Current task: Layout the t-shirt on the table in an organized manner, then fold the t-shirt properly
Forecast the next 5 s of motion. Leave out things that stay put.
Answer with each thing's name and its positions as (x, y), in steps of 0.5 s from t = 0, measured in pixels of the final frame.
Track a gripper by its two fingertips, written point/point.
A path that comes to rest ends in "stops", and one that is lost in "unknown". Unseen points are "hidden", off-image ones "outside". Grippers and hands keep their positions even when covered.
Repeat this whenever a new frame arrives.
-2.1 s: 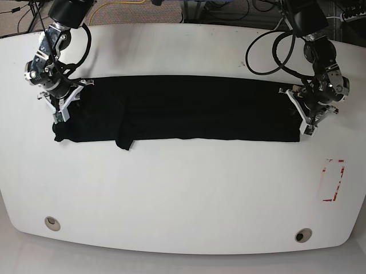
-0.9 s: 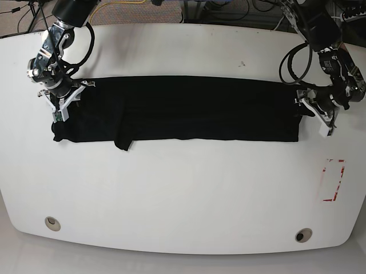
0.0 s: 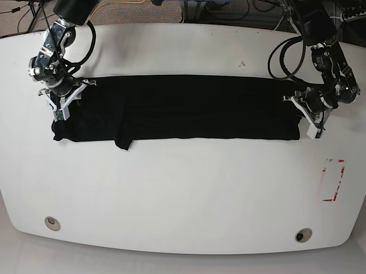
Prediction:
black t-shirt: (177, 108) (166, 109) (155, 109) (147, 110) (146, 110) (145, 110) (145, 110) (145, 110) (145, 110) (145, 108) (140, 108)
robot's left gripper: (289, 119)/(287, 119) (240, 129)/(238, 128) (197, 127)/(195, 126) (186, 125)/(184, 123) (181, 134)/(168, 120) (216, 143)/(202, 131) (209, 124)/(197, 114) (164, 115)/(157, 97) (195, 144)/(185, 127) (213, 112)/(212, 110) (217, 108)/(216, 106)
robot's right gripper: (84, 99)/(77, 100) (84, 99)/(77, 100) (84, 99)/(77, 100) (84, 99)/(77, 100) (84, 99)/(77, 100) (84, 99)/(77, 100) (85, 99)/(79, 99) (86, 99)/(79, 99) (86, 99)/(79, 99) (86, 99)/(79, 100) (85, 109)/(75, 111)

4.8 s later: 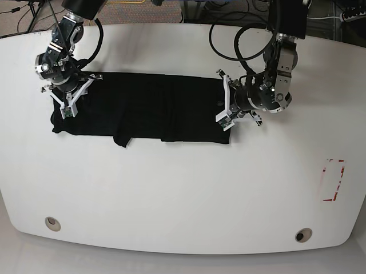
black t-shirt: (144, 107) (137, 110) (139, 110) (142, 111) (142, 111) (140, 108) (142, 113) (157, 123) (165, 126) (166, 126) (168, 128)
robot's left gripper: (219, 106)/(217, 104) (216, 111)/(214, 109) (219, 112)/(218, 111) (225, 113)/(224, 111) (225, 113)/(224, 111) (225, 112)/(223, 111) (219, 113)/(217, 112) (201, 115)/(199, 113) (197, 115)/(195, 113) (194, 115)/(192, 113) (193, 115)/(192, 113)
robot's right gripper: (87, 99)/(79, 100) (85, 121)/(54, 125) (57, 119)/(33, 110) (55, 105)/(41, 93) (77, 110)/(61, 100) (78, 106)/(76, 105) (71, 115)/(68, 115) (117, 125)/(114, 126) (151, 137)/(148, 139) (156, 139)/(153, 140) (175, 139)/(172, 140)

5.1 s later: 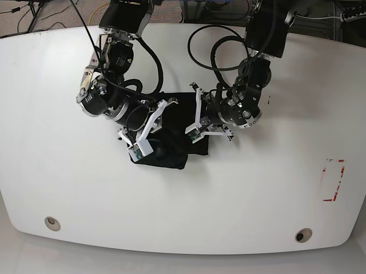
black t-shirt: (169, 128) (169, 127) (168, 124) (169, 122) (171, 120) (172, 119) (172, 119) (171, 119) (172, 122) (174, 130) (175, 133)
robot's left gripper: (193, 115)/(192, 113) (199, 119)/(197, 117) (205, 124)/(196, 117) (225, 138)/(212, 131) (303, 155)/(289, 151) (352, 141)/(338, 137) (352, 132)/(338, 129) (352, 132)/(338, 128) (351, 132)/(338, 128) (351, 131)/(338, 127) (350, 125)/(336, 122)
robot's right gripper: (177, 138)/(174, 140) (181, 133)/(174, 137) (199, 130)/(174, 144) (198, 133)/(173, 148) (201, 135)/(177, 148) (224, 139)/(202, 159) (217, 130)/(200, 149) (207, 130)/(203, 135) (202, 145)/(202, 146) (198, 165)/(197, 166) (196, 172)/(195, 173)

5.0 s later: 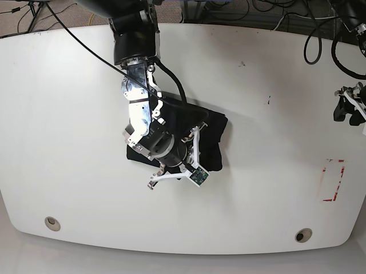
black t-shirt: (175, 133) (175, 131) (175, 131) (175, 131) (174, 130) (164, 130) (181, 128) (195, 125) (195, 125) (195, 125) (184, 132)
robot's left gripper: (350, 125)/(336, 122) (328, 128)/(314, 121) (257, 149)/(244, 137) (197, 134)/(191, 128) (209, 128)/(203, 122) (201, 148)/(195, 142) (214, 162)/(209, 155) (227, 185)/(221, 177) (250, 166)/(243, 159) (261, 138)/(254, 131) (236, 149)/(227, 142)
robot's right gripper: (196, 172)/(195, 173) (214, 171)/(194, 192) (160, 156)/(143, 167) (136, 154)/(134, 155) (140, 146)/(139, 147) (134, 123)/(132, 124) (164, 109)/(162, 110) (167, 119)/(165, 120) (170, 140)/(169, 142) (173, 138)/(171, 139) (145, 164)/(143, 165)

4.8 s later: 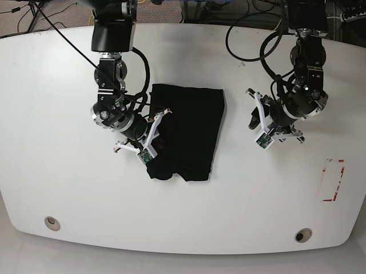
black t-shirt: (184, 132) (184, 132) (184, 132) (239, 133) (296, 126) (341, 107) (348, 103) (356, 100) (359, 98) stops
robot's left gripper: (255, 136)/(247, 130) (200, 161)/(191, 154) (176, 143)/(168, 138) (213, 142)/(205, 137) (292, 132)/(284, 128) (338, 114)/(331, 110) (357, 112)/(350, 109) (310, 152)/(301, 146) (277, 134)/(267, 129) (271, 65)/(260, 60) outside
robot's right gripper: (161, 151)/(159, 152) (116, 167)/(114, 168) (102, 154)/(100, 155) (100, 148)/(98, 149) (101, 148)/(99, 149) (101, 148)/(99, 149) (104, 144)/(102, 145) (113, 145)/(111, 146) (101, 115)/(99, 116) (108, 61)/(106, 62) outside

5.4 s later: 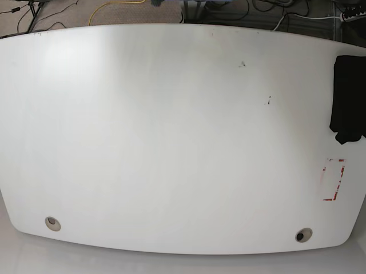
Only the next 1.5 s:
robot's left gripper: outside outside (255, 6)/(248, 5) (256, 16)/(249, 16)
robot's right gripper: outside outside outside (137, 8)/(136, 9)

